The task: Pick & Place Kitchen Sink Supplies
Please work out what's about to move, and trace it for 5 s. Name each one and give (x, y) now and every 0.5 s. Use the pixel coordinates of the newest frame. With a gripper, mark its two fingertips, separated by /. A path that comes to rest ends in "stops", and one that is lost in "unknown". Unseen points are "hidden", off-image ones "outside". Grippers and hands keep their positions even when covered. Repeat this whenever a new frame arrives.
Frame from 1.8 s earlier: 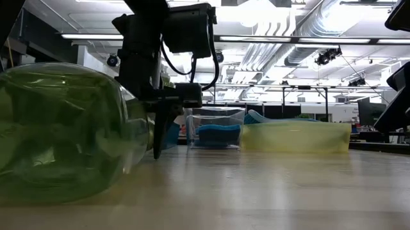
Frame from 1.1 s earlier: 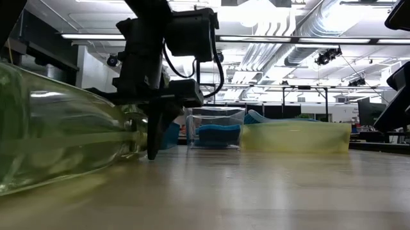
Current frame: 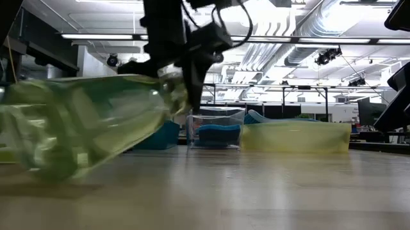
yellow-green soap bottle: (91, 123) (159, 110) (164, 102) (164, 88) (160, 73) (151, 62) (149, 62) (156, 54) (150, 48) (147, 51) (139, 66)
robot's left gripper: (163, 118)/(193, 110) (193, 85)/(221, 71) (200, 68)/(227, 53) (196, 32)/(219, 17) (183, 20)/(208, 10) (157, 16)/(181, 10) (154, 26)/(178, 25) (155, 22)/(177, 22) (150, 17)/(170, 19) (147, 27)/(167, 30) (140, 40)/(160, 45)
robot's right gripper: (408, 117)/(379, 129) (408, 116)/(379, 129) (408, 116)/(379, 129) (408, 116)/(379, 129) (401, 112)/(375, 126) (400, 111)/(375, 126) (395, 109)/(372, 124) (395, 109)/(373, 124) (394, 109)/(372, 125) stops

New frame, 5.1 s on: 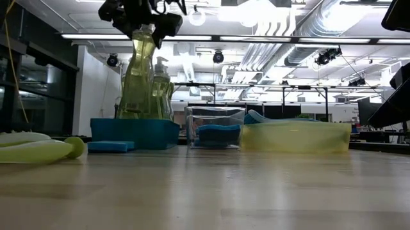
yellow-green soap bottle: (138, 69) (135, 82) (133, 93) (133, 99) stops
robot's left gripper: (139, 43)/(158, 48) (131, 54)/(151, 59) (129, 68)/(149, 74) (130, 77)/(150, 82) (125, 82)/(152, 88) (125, 87)/(146, 92) (122, 88)/(145, 95) (117, 91)/(145, 99) (117, 91)/(144, 99) (110, 115)/(128, 123) (95, 137)/(125, 142)
robot's right gripper: (391, 107)/(372, 124) (390, 106)/(372, 124) (382, 102)/(366, 120) (384, 103)/(368, 121) (390, 106)/(372, 124) (391, 106)/(373, 125) (391, 106)/(373, 125) (391, 106)/(373, 125) (391, 102)/(373, 123) (400, 99)/(378, 122) (400, 95)/(378, 119)

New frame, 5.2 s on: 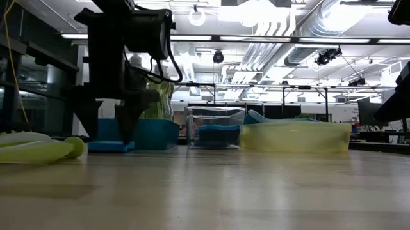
blue sponge: (111, 147) (111, 147) (111, 147) (111, 147) (112, 147) (116, 147) (120, 146) (145, 142) (198, 121) (235, 93) (233, 84)
robot's left gripper: (96, 137)/(126, 143) (103, 138)/(135, 141) (104, 137)/(140, 138) (100, 136)/(137, 138) (93, 151)/(130, 157) (94, 153)/(127, 157) (103, 153)/(124, 156) (129, 143)/(143, 145) (195, 123)/(201, 121) (232, 87)/(232, 87) (222, 84)/(222, 84)
robot's right gripper: (399, 95)/(377, 119) (396, 93)/(376, 117) (397, 93)/(376, 117) (397, 92)/(376, 117) (409, 92)/(384, 118) outside/(403, 180) outside outside/(401, 168) outside/(395, 160) outside/(395, 160) outside/(397, 161)

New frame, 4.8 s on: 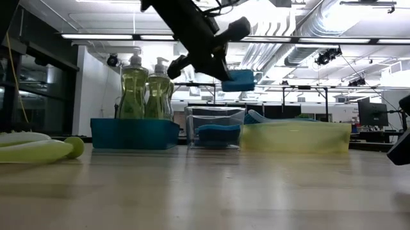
blue sponge: (238, 80) (225, 88) (216, 98) (218, 101) (216, 111) (215, 121) (214, 128) stops
robot's left gripper: (228, 81)/(228, 81) (216, 88)/(216, 88) (208, 98)/(208, 98) (208, 102)/(210, 101) (207, 105)/(217, 103) (224, 96)/(235, 93) (202, 82)/(214, 81) (154, 60)/(169, 56) (41, 52)/(61, 45) outside outside
robot's right gripper: outside/(396, 160) outside/(397, 161) outside/(395, 160) outside/(395, 160) outside/(396, 161) outside/(399, 163) outside outside outside outside outside

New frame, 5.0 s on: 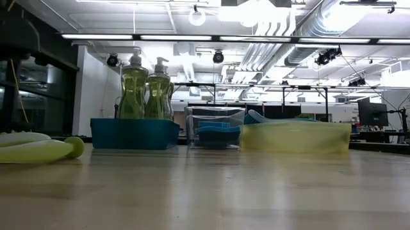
green dish brush: (14, 142) (14, 142) (14, 142) (19, 131) (47, 68) (114, 30) (193, 43) (243, 45) (270, 36) (275, 38) (286, 41)
robot's left gripper: outside outside outside outside outside (140, 6)/outside (243, 28)/(251, 21) (276, 16)/(286, 7) outside outside outside
robot's right gripper: outside outside outside outside outside outside/(380, 74) outside/(300, 10) outside/(274, 2) outside outside outside

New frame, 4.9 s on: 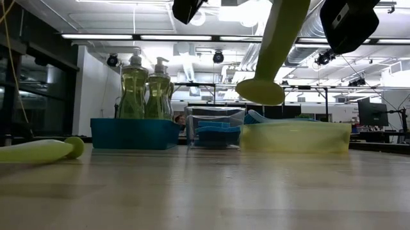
green dish brush: (280, 38) (310, 50) (321, 57) (319, 61) (316, 66) (305, 82) (310, 79) (312, 101) (314, 109) (313, 113) (316, 118)
robot's left gripper: outside (255, 15)/outside (230, 15)/outside (257, 39)/(286, 29) (285, 51)/(307, 33) (258, 68)/(275, 52) (259, 78)/(275, 63) (259, 83)/(275, 68) stops
robot's right gripper: outside outside (321, 7)/(319, 12) (316, 35)/(316, 38) (308, 67)/(309, 68) (299, 87)/(300, 87) (308, 82)/(308, 83) (316, 105)/(317, 105) (316, 111)/(317, 111) (315, 115)/(316, 115) (314, 117)/(316, 117)

